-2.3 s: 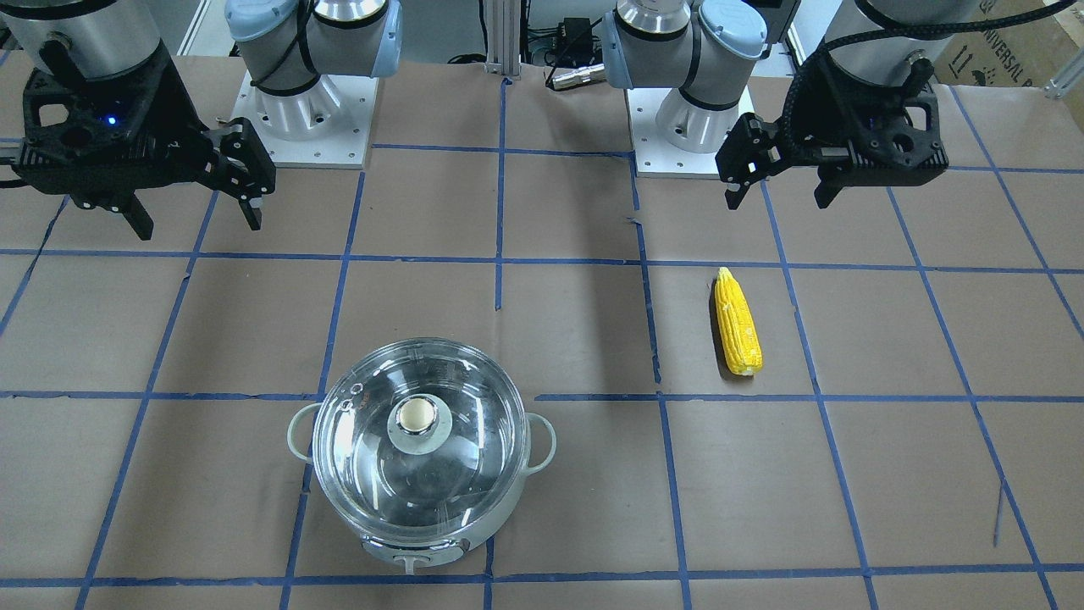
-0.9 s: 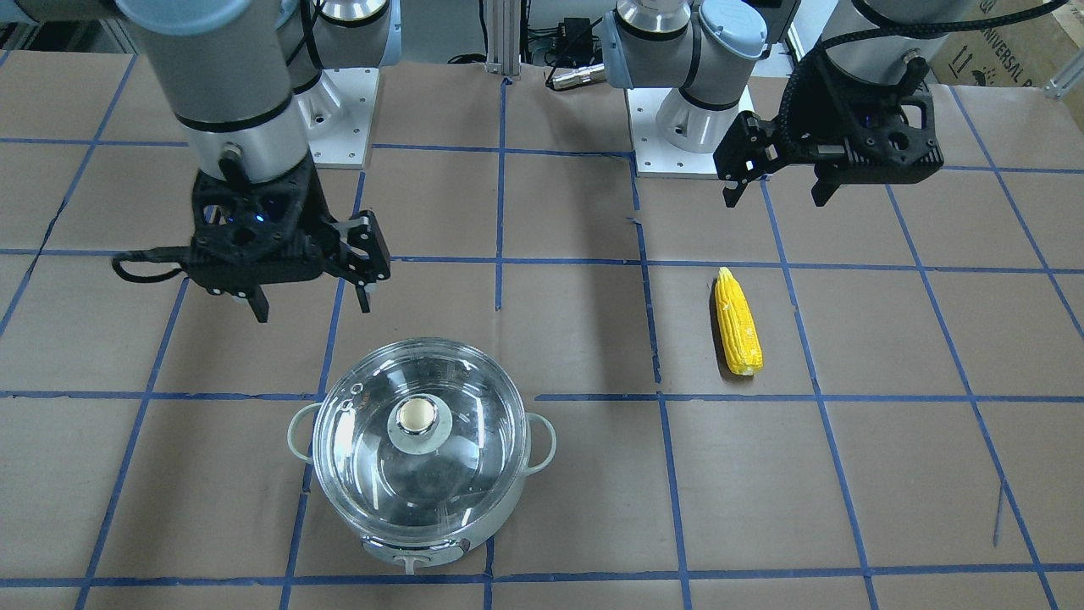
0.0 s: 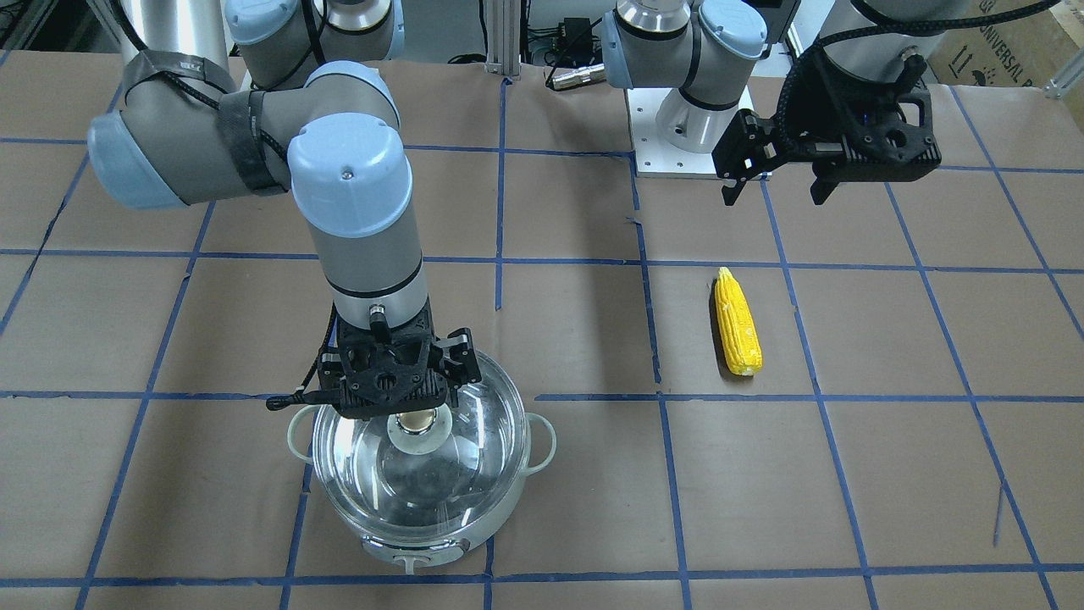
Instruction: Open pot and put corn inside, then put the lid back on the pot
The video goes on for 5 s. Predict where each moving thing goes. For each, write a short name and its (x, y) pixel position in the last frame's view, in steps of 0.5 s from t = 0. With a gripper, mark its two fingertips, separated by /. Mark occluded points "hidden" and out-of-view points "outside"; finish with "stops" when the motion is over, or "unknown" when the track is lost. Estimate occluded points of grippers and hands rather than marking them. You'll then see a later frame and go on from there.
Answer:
glass pot lid: (420, 437) (420, 437) (420, 437) (416, 433) (406, 424) (382, 412) (215, 371) (143, 352) (124, 346) (106, 340) (102, 343)
robot's left gripper: (811, 199)/(730, 200) (811, 200)/(730, 201) (811, 200)/(730, 201) (811, 199)/(730, 200) (811, 198)/(730, 199) (811, 198)/(730, 199) (796, 204)/(718, 204) (793, 260)/(725, 256) (786, 327)/(729, 323) (765, 347)/(719, 344) (754, 350)/(728, 348)
robot's right gripper: (449, 402)/(369, 414) (454, 419)/(374, 431) (454, 431)/(379, 442) (443, 432)/(380, 442) (432, 435)/(391, 441) (414, 406)/(369, 413) (263, 368)/(206, 376) (96, 327)/(36, 333) (94, 327)/(37, 331) (107, 337)/(53, 341) (105, 345)/(51, 348)

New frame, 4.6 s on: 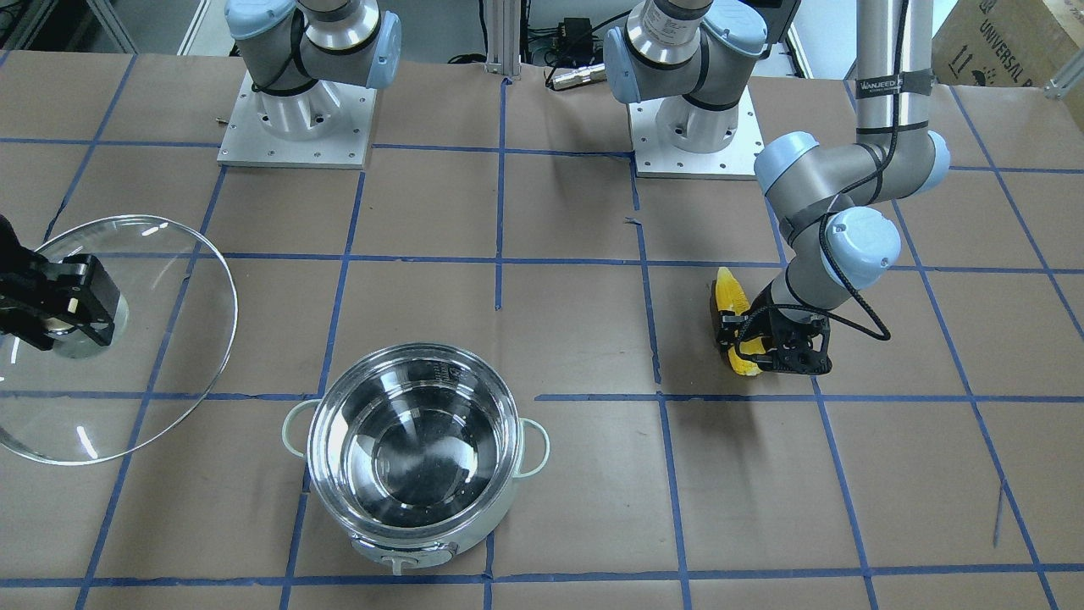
glass pot lid: (102, 339) (104, 344) (119, 342) (134, 341) (120, 352) (102, 362) (103, 338) (104, 314) (106, 296) (114, 304) (121, 311)
yellow corn cob: (737, 324) (726, 330) (650, 362) (573, 394) (501, 427) (436, 457) (427, 456) (417, 455) stops
robot's left gripper: (759, 349)/(722, 346) (753, 352)/(731, 351) (715, 373)/(696, 372) (603, 423)/(581, 422) (482, 493)/(457, 492) (462, 498)/(434, 498) (492, 480)/(411, 477) (600, 457)/(514, 453) (749, 385)/(663, 380) (812, 255)/(731, 255) (803, 223)/(721, 224)
robot's right gripper: (106, 339)/(52, 343) (103, 346)/(49, 349) (104, 345)/(49, 349) (141, 341)/(85, 348) (154, 330)/(99, 337) (106, 360)/(45, 364) (77, 341)/(11, 342) (81, 276)/(14, 277) (129, 304)/(68, 307) (161, 346)/(103, 353) (138, 311)/(77, 316)

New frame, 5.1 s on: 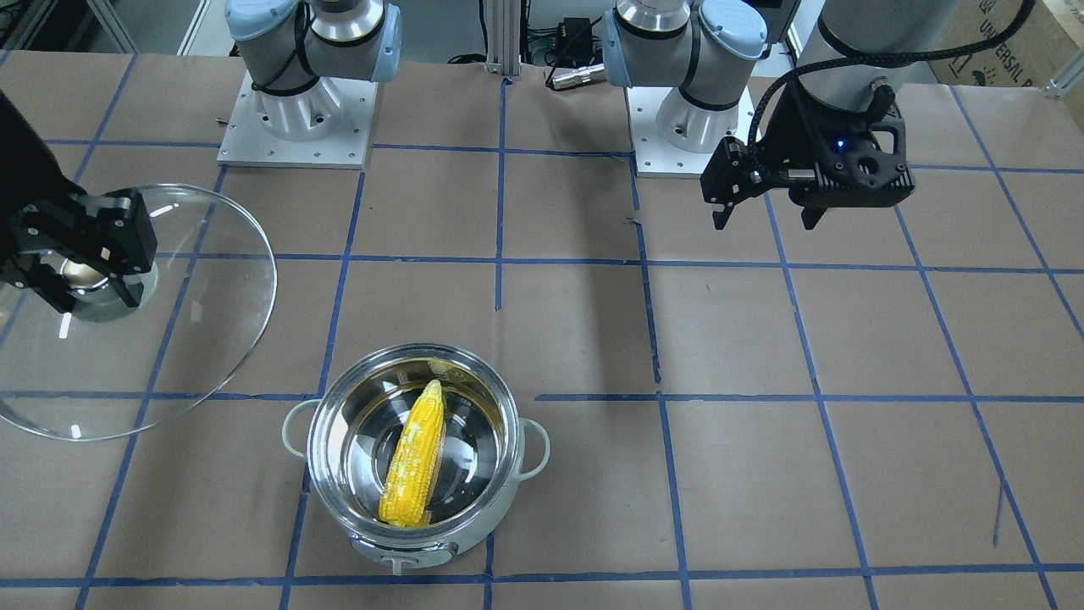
glass pot lid: (122, 312) (144, 297) (283, 342) (371, 389) (384, 416) (398, 443) (405, 457) (407, 461) (408, 464) (408, 459) (410, 453)
robot's right gripper: (136, 304)/(74, 309) (203, 287)/(142, 295) (332, 335)/(280, 342) (393, 390)/(347, 395) (434, 429)/(390, 435) (429, 455)/(385, 460) (424, 457)/(381, 463) (425, 462)/(382, 467) (425, 463)/(382, 468) (426, 457)/(383, 463) (430, 451)/(387, 456)

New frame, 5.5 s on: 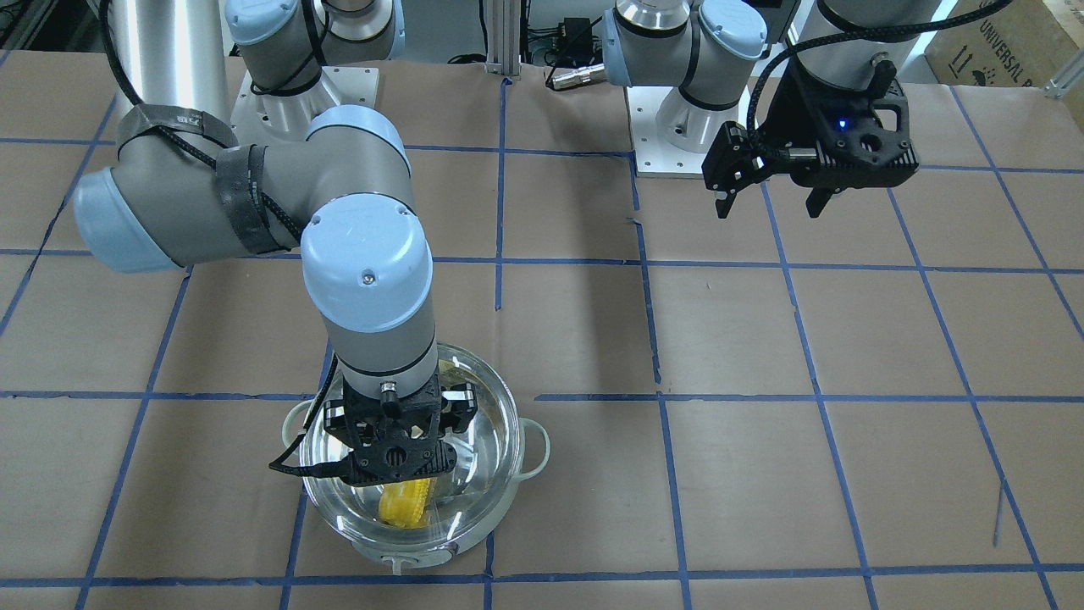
robot's right gripper: (430, 443)/(388, 449) (429, 444)/(386, 449) (428, 443)/(386, 448) (428, 442)/(386, 447) (429, 442)/(387, 447) (429, 441)/(387, 446) (428, 437)/(386, 442) (429, 436)/(387, 441) (447, 430)/(369, 440) (410, 407)/(317, 416) (334, 365)/(231, 372)

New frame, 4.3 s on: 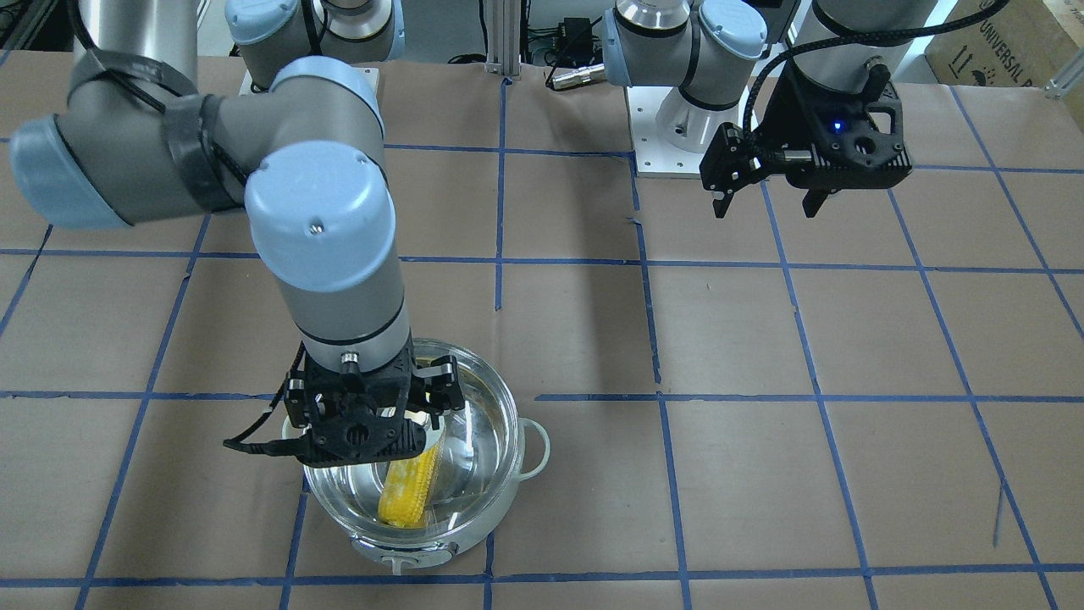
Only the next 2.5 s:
robot's right gripper: (429, 423)/(341, 432) (360, 373)/(259, 380) (300, 325)/(195, 334) (299, 221)/(202, 231) (318, 189)/(229, 199) (320, 208)/(231, 218)

